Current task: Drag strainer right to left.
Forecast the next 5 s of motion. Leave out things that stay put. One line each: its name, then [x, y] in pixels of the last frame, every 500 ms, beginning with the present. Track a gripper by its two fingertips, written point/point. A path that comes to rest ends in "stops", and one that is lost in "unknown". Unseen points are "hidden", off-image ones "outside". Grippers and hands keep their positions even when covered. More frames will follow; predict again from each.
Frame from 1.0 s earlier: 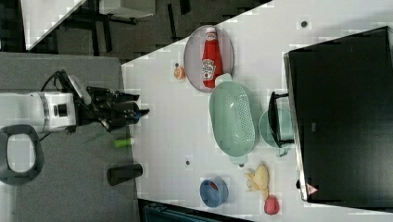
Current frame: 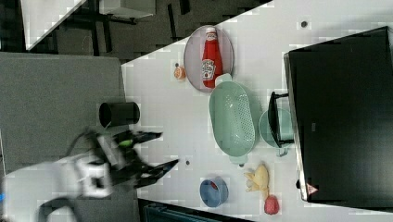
green plastic strainer: [233, 120] [233, 120] [233, 121] [230, 124] [225, 126] [216, 126] [206, 128] [196, 131] [186, 134] [174, 135] [168, 137]
robot gripper: [163, 134]/[179, 161] [192, 123]/[204, 148] [217, 115]/[225, 139] [226, 117]/[232, 141] [225, 118]/[229, 141] [212, 117]/[216, 140] [202, 119]/[205, 141] [193, 122]/[196, 143] [183, 124]/[186, 145] [170, 123]/[174, 145] [166, 125]/[169, 146]

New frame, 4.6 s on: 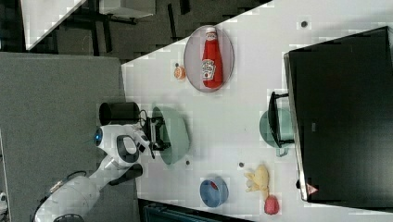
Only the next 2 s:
green plastic strainer: [170, 136] [167, 137] [164, 137] [161, 136] [160, 136]
robot gripper: [166, 123]/[170, 145] [167, 126]/[169, 146] [166, 129]/[167, 148] [163, 130]/[164, 150] [162, 131]/[163, 151]

